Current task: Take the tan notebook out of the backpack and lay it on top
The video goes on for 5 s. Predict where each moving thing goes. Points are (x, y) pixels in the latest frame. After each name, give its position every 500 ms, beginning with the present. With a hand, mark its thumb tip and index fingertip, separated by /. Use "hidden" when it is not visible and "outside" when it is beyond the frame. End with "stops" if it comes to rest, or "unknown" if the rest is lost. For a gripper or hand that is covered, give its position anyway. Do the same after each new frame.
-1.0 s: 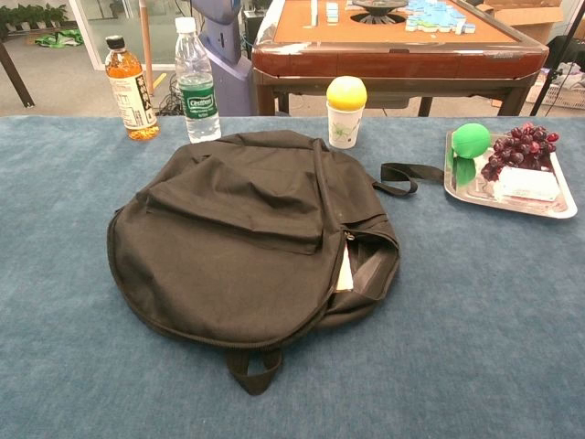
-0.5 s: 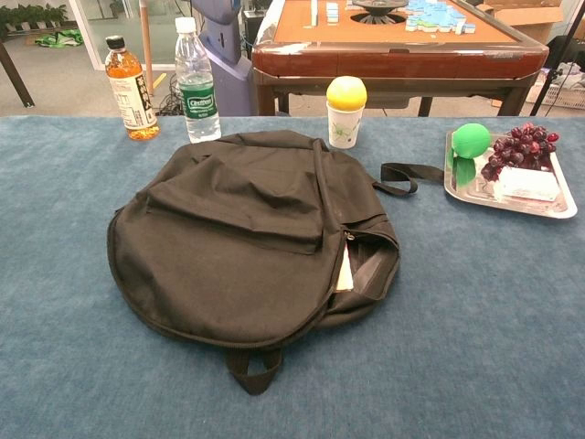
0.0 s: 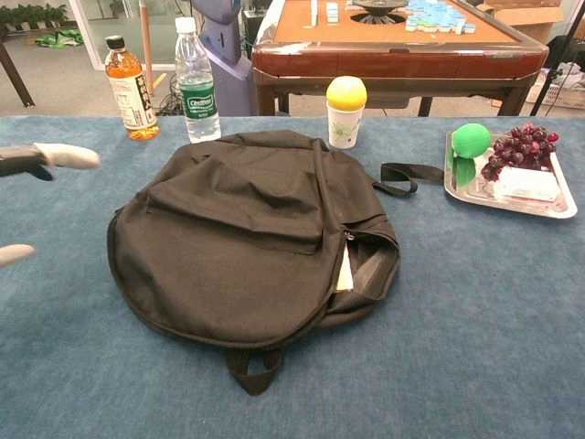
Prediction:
black backpack: (253, 241) (253, 241) (254, 241) (257, 240) (256, 235) (255, 222) (253, 210) (251, 207) stops
left robot hand: (33, 250)/(99, 162) (111, 280)/(181, 203) (161, 290)/(225, 226) (180, 256)/(212, 226) (180, 192)/(195, 189) (189, 135)/(202, 131) (189, 114)/(201, 110) (182, 111)/(194, 107) (176, 115)/(189, 110) (172, 118)/(186, 112) (169, 117)/(183, 112)
right robot hand: outside outside outside outside outside outside (459, 320)/(365, 235) (353, 311)/(288, 241) (320, 306)/(268, 241) (318, 309)/(266, 239) (308, 308)/(256, 231)

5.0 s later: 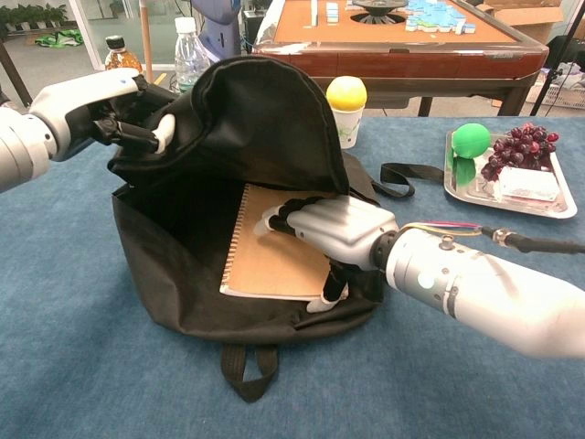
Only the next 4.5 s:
black backpack: (248, 208) (246, 206) (241, 203) (242, 201) (244, 195) (243, 202) (246, 230) (240, 242) stops
tan spiral notebook: (287, 241) (286, 237) (282, 232) (280, 217) (277, 201) (288, 161) (347, 98) (394, 124) (371, 195) (362, 220)
left robot hand: (169, 117)/(183, 112) (165, 117)/(179, 112) (160, 117)/(174, 112) (161, 117)/(175, 112) (161, 112)/(174, 109) (155, 113)/(171, 108) (162, 126)/(185, 110) (151, 128)/(173, 77) (108, 115)/(128, 63) (86, 108)/(103, 57)
right robot hand: (308, 308)/(256, 231) (303, 305)/(250, 229) (299, 295)/(245, 219) (292, 250)/(265, 227) (286, 219)/(274, 212) (315, 130)/(299, 119) (422, 0)/(406, 0) (457, 27)/(440, 21) (403, 102)/(380, 65) (397, 102)/(363, 37)

